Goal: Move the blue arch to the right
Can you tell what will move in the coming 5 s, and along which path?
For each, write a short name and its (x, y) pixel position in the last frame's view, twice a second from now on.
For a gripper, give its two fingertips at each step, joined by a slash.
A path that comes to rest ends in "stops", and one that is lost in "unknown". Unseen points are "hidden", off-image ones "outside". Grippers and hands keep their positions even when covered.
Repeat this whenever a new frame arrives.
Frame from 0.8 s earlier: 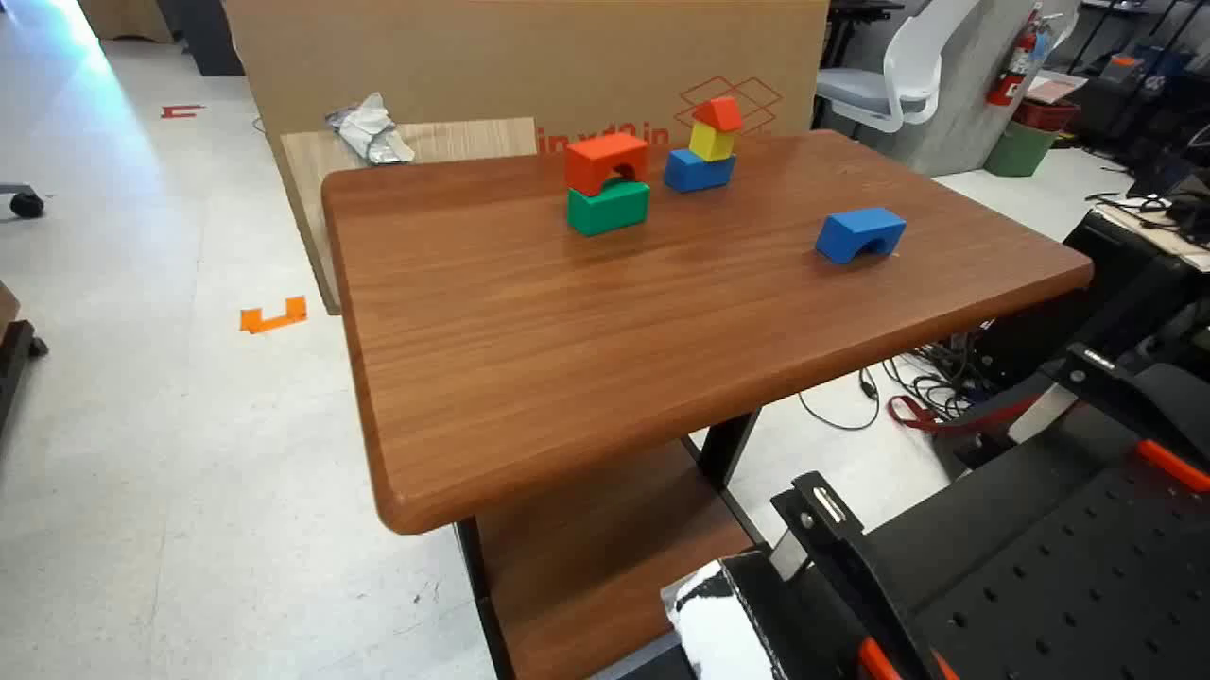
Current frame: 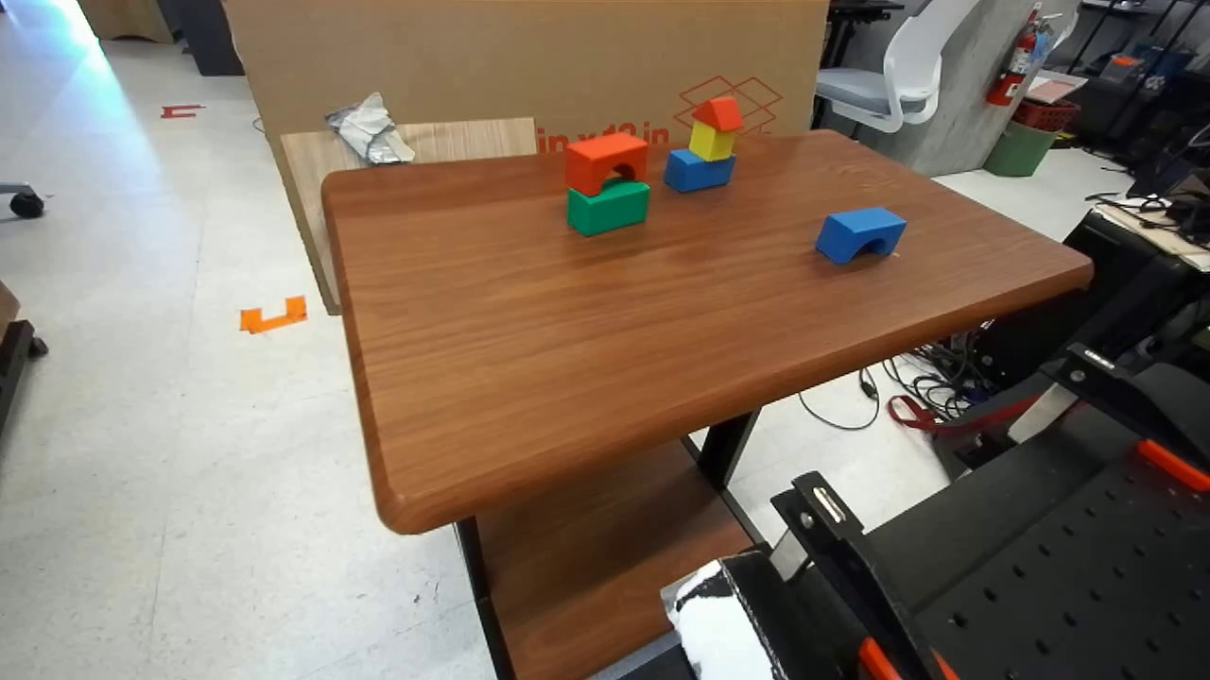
blue arch block: (860, 234) (860, 234) (860, 234) (860, 234) (860, 234) (860, 234) (860, 234) (858, 223) (872, 176) (883, 145) (877, 150)
gripper: outside outside outside outside (923, 115)/(859, 121) (893, 184)/(822, 192) (888, 221)/(815, 231) (871, 228)/(818, 235) (881, 181)/(828, 186) (907, 130)/(855, 133) (883, 165)/(835, 170)

